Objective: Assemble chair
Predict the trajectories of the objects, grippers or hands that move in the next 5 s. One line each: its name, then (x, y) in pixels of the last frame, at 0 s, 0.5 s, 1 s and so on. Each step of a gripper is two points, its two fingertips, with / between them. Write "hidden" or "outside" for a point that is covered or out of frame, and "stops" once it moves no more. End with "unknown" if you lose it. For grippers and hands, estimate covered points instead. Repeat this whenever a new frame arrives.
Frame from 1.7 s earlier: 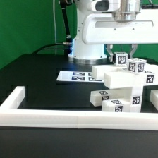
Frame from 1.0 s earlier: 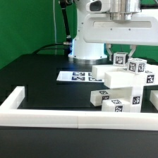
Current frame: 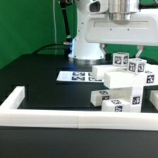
gripper: (110, 60)/(133, 62) (109, 61)/(134, 61) (110, 62)/(133, 61) (111, 63)/(131, 60) (114, 62)/(127, 60) (116, 62)/(125, 61) (115, 62)/(126, 62) (116, 61)/(126, 62) (114, 61)/(128, 62) (108, 61)/(133, 62) (107, 62)/(131, 61)

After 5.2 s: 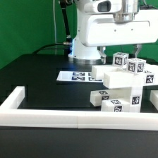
gripper: (108, 63)/(130, 61) (109, 63)/(127, 60) (112, 63)/(123, 60) (114, 62)/(121, 61) (113, 62)/(123, 62) (113, 62)/(124, 62) (114, 61)/(124, 62) (111, 61)/(128, 63) (106, 62)/(131, 62) (107, 62)/(130, 61) (109, 63)/(127, 61)

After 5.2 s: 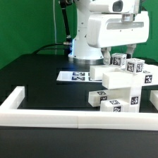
gripper: (110, 63)/(126, 60) (114, 63)/(121, 61) (112, 62)/(121, 62) (112, 62)/(122, 62) (112, 62)/(123, 62) (114, 61)/(123, 63) (108, 61)/(130, 63) (106, 62)/(131, 62) (106, 63)/(129, 61) (109, 63)/(125, 61) (113, 62)/(121, 62)

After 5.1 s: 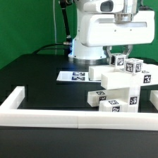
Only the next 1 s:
white chair assembly: (125, 86) (121, 86) (117, 86)
gripper: (113, 62)/(121, 62) (112, 62)/(122, 62) (109, 62)/(125, 62)

